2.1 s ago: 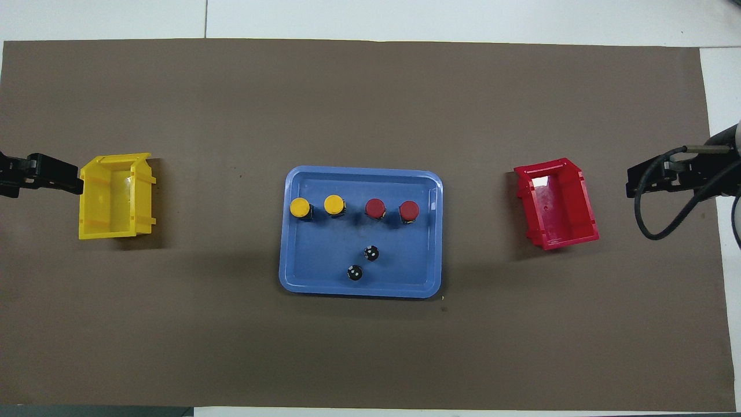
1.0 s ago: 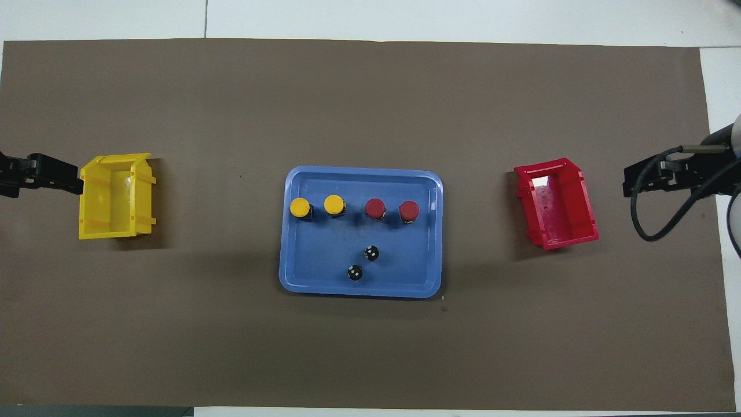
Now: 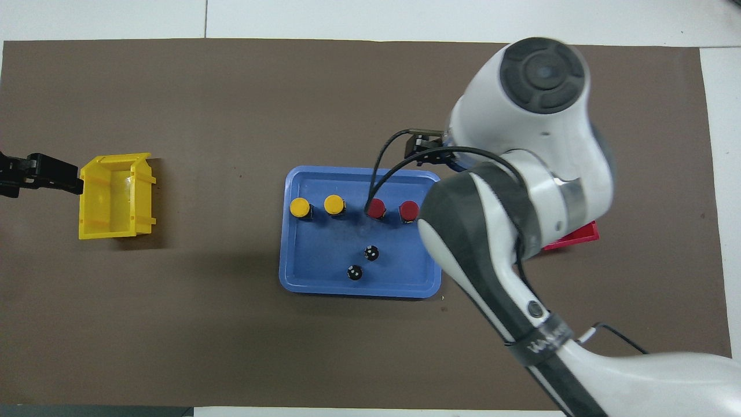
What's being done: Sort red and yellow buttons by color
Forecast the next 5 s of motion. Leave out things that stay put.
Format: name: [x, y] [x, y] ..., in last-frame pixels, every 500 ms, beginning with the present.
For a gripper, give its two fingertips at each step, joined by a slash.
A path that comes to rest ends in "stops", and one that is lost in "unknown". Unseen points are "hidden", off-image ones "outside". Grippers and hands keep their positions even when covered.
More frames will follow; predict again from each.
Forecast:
red button: [409, 211] [409, 211] [409, 211] hidden hidden hidden [528, 188] [582, 201] [574, 207] hidden hidden
robot's left gripper: [75, 186]/[14, 190] [75, 187]/[15, 190] [77, 188]/[16, 192] [78, 189]/[18, 193] [80, 194]/[20, 198] [84, 189]/[25, 193] [229, 182]/[178, 187] [302, 190]/[258, 192] [312, 199]/[270, 201] [309, 202]/[283, 205] [304, 199]/[285, 203]
robot's right gripper: [458, 169]/[408, 161] [436, 198]/[391, 192] [434, 206]/[397, 203] [430, 206]/[396, 204] [425, 207]/[398, 206] [425, 198]/[406, 197] [565, 173]/[543, 176] [601, 190]/[580, 193] [582, 204]/[562, 206] [574, 215]/[556, 217] [577, 215]/[554, 218]

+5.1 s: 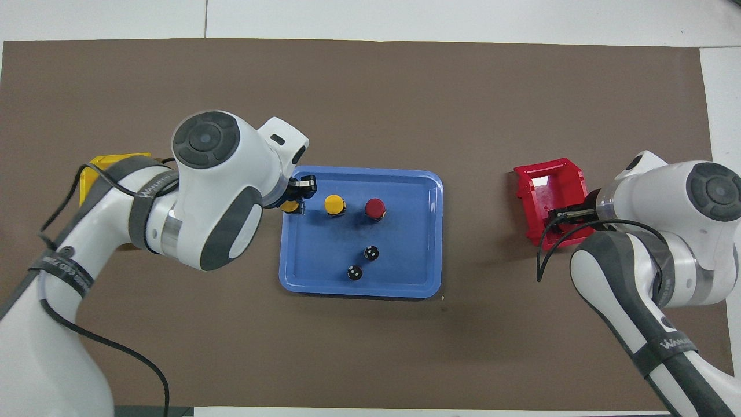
red button: [375, 209] [375, 209] [375, 209] hidden hidden hidden [567, 166] [561, 175] [552, 189] stops
yellow button: [292, 205] [171, 196] [95, 196] [107, 207] [112, 209] hidden hidden hidden [112, 209] [112, 209] hidden
yellow button: [335, 205] [335, 205] [335, 205] [335, 205] [335, 205] [335, 205] [335, 205] [335, 205] [335, 205] [334, 205] [303, 187]
robot's left gripper: [297, 196]/[278, 200] [136, 173]/[114, 177] [95, 186]/[74, 189] [112, 201]/[93, 203] [119, 201]/[93, 203] [105, 189]/[72, 192] [244, 177]/[196, 184] [329, 191]/[284, 196] [348, 202]/[305, 204] [340, 201]/[322, 203] [293, 177]/[273, 181]
robot's right gripper: [582, 212]/[554, 215] [550, 172]/[515, 174] [409, 190]/[377, 188] [391, 199]/[360, 197] [387, 203]/[363, 202] [416, 181]/[396, 180] [580, 153]/[558, 156] [572, 166]/[552, 170] [563, 178]/[545, 182] [560, 183]/[543, 187] [572, 182]/[543, 188]

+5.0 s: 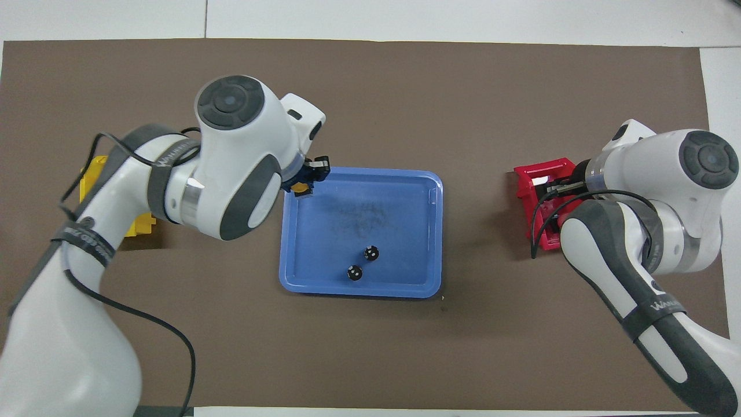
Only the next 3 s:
yellow button: [301, 186] [143, 170] [100, 170] [104, 172] [110, 173] stops
robot's left gripper: [286, 175]/[266, 179] [124, 161]/[104, 162] [93, 163]/[72, 165] [107, 168]/[88, 170] [117, 169]/[97, 171] [119, 168]/[91, 172] [89, 153]/[40, 157]
robot's right gripper: [573, 181]/[544, 187] [648, 176]/[594, 186] [690, 166]/[628, 177] [721, 162]/[657, 169] outside/[676, 173] outside/[678, 176] [740, 175]/[674, 180]

